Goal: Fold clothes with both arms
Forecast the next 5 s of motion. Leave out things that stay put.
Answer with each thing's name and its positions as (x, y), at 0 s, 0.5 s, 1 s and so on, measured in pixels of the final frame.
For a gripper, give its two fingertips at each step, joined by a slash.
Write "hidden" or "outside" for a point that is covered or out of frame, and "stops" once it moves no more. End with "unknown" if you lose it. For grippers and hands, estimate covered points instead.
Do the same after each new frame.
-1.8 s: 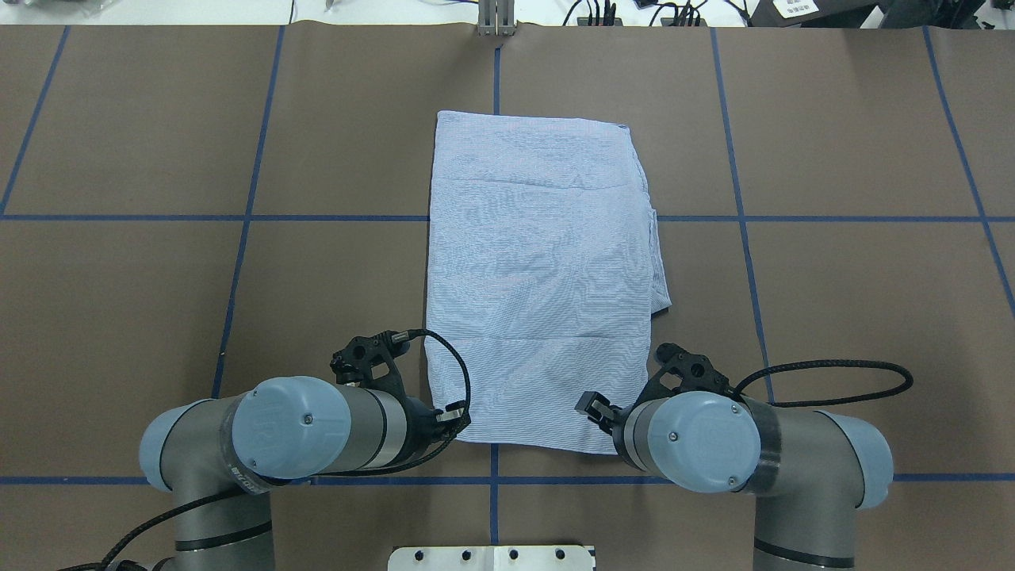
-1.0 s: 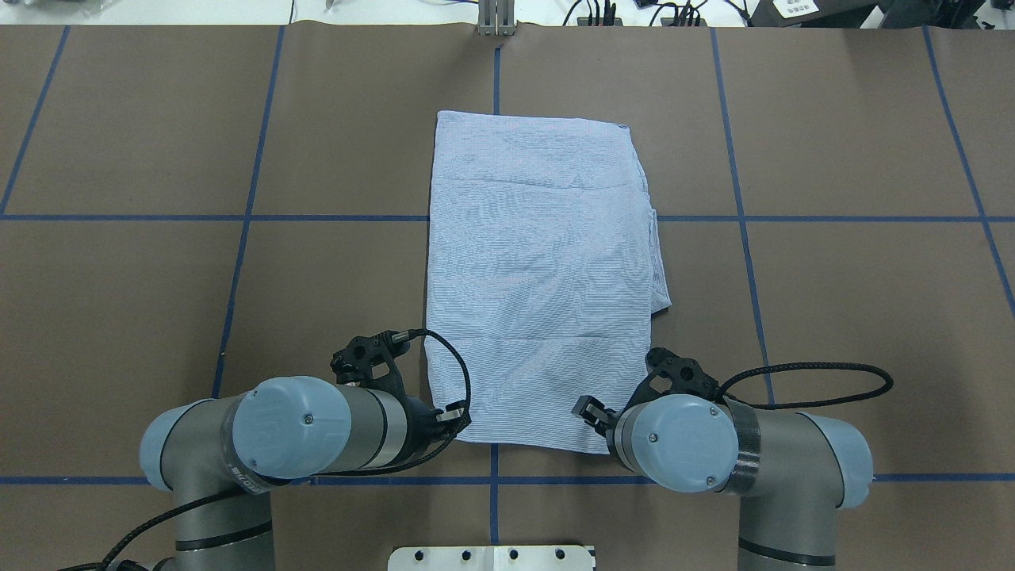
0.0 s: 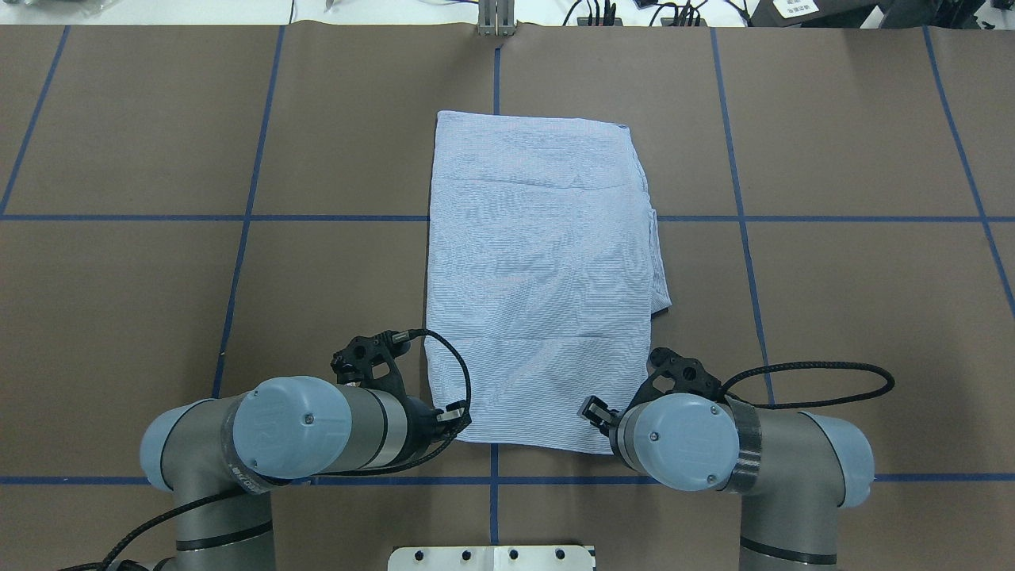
light blue striped shirt: (542, 282) (542, 282) (542, 282) (542, 282) (542, 282) (542, 282) (542, 282) (542, 282) (542, 282) (542, 288) (540, 320)
robot's right gripper: (598, 419)/(649, 453) (603, 422)/(645, 450) (603, 423)/(648, 452) (604, 422)/(652, 452) (603, 420)/(655, 453) (604, 423)/(653, 454) (616, 428)/(637, 442) (621, 428)/(627, 432) (617, 421)/(618, 421) (614, 429)/(616, 429) (605, 474)/(606, 475)

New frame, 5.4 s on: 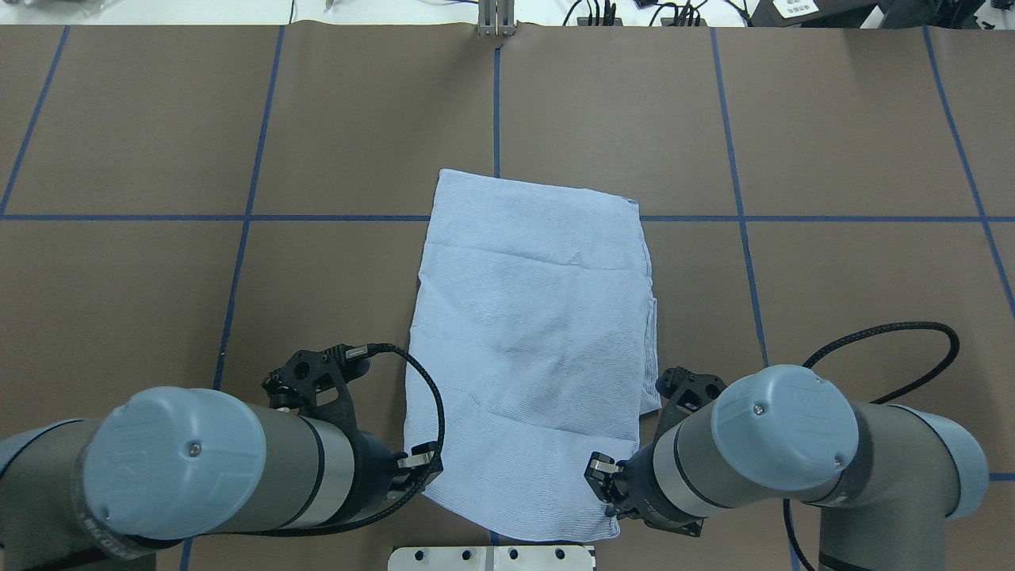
light blue striped shirt: (534, 355) (526, 403) (511, 431) (507, 419) (507, 391) (507, 384) (506, 375) (506, 363) (507, 355) stops
robot's left gripper: (419, 479)/(420, 478) (412, 549)/(413, 549) outside (414, 474)/(415, 473) (416, 380)/(418, 380) (426, 343)/(427, 343) (412, 308)/(413, 307) (410, 298)/(411, 297) (406, 291)/(407, 290) (404, 285)/(405, 285) (372, 269)/(415, 248)
robot's right gripper: (611, 507)/(613, 508) (611, 543)/(612, 544) (611, 551)/(612, 552) (586, 469)/(588, 470) (594, 387)/(596, 388) (587, 340)/(589, 341) (581, 300)/(582, 301) (570, 274)/(572, 275) (566, 261)/(568, 262) (564, 260)/(566, 261) (561, 240)/(601, 263)

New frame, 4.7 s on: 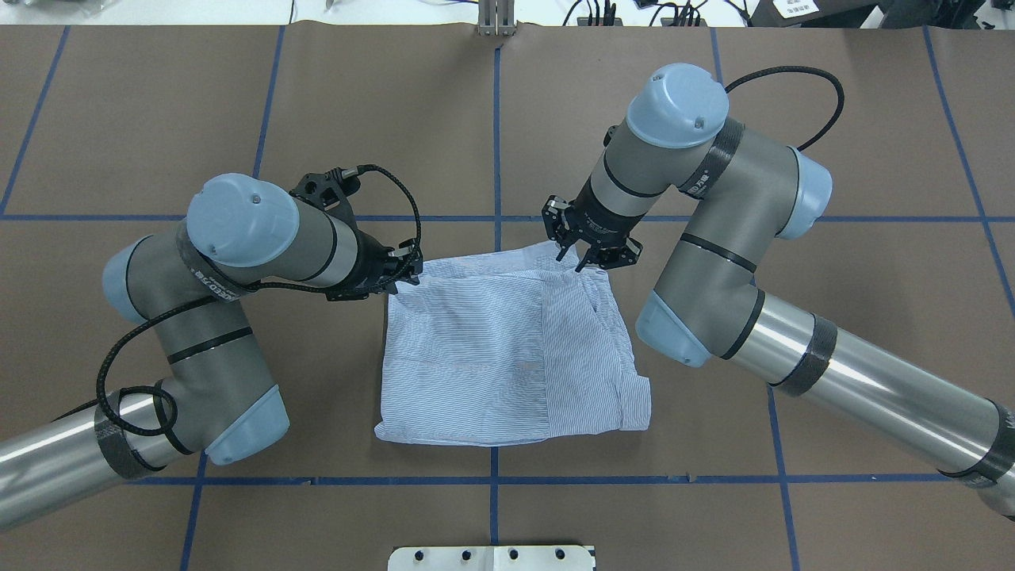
robot's left gripper: (399, 284)/(411, 279) (361, 262)/(412, 236) (352, 256)/(405, 229) stops
robot's right gripper: (564, 257)/(575, 264) (556, 231)/(605, 259) (531, 233)/(588, 251) (539, 251)/(596, 251) (543, 279)/(594, 274) (554, 284)/(583, 281) (566, 275)/(594, 272) (559, 282)/(586, 278) (566, 284)/(573, 284) (579, 264)/(580, 264) (598, 268)/(599, 268)

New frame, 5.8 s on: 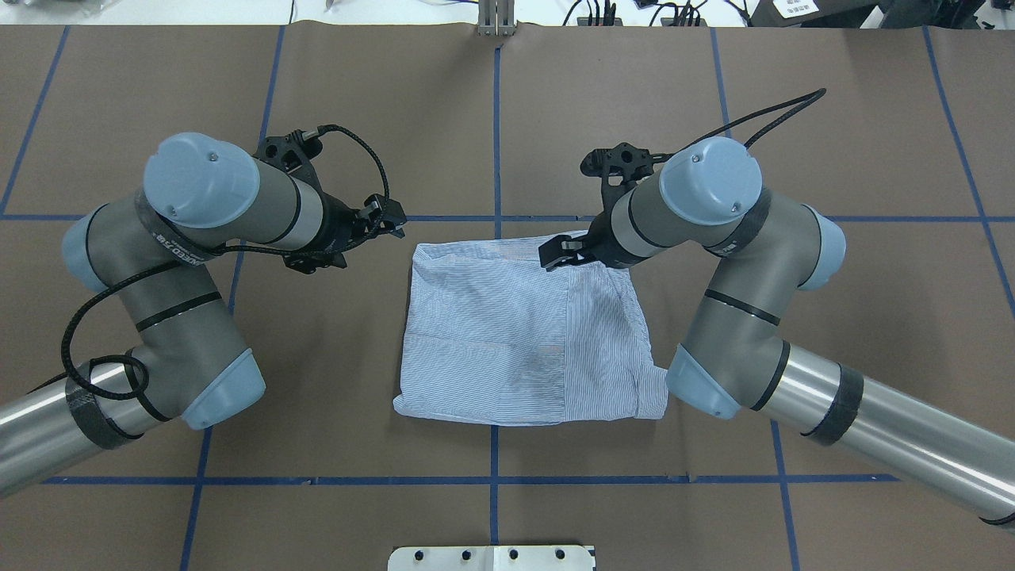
robot's left gripper: (346, 259)/(399, 232) (343, 257)/(395, 230) (340, 254)/(393, 226) (339, 252)/(391, 224) (333, 244)/(385, 216) (231, 197)/(288, 181) (30, 121)/(95, 125) outside outside outside outside
robot's right gripper: (546, 267)/(599, 263) (483, 290)/(541, 285) (457, 284)/(513, 279) (459, 279)/(513, 274) (455, 255)/(511, 252) (484, 185)/(542, 186) (661, 111)/(726, 102) (906, 80)/(972, 62) outside outside outside

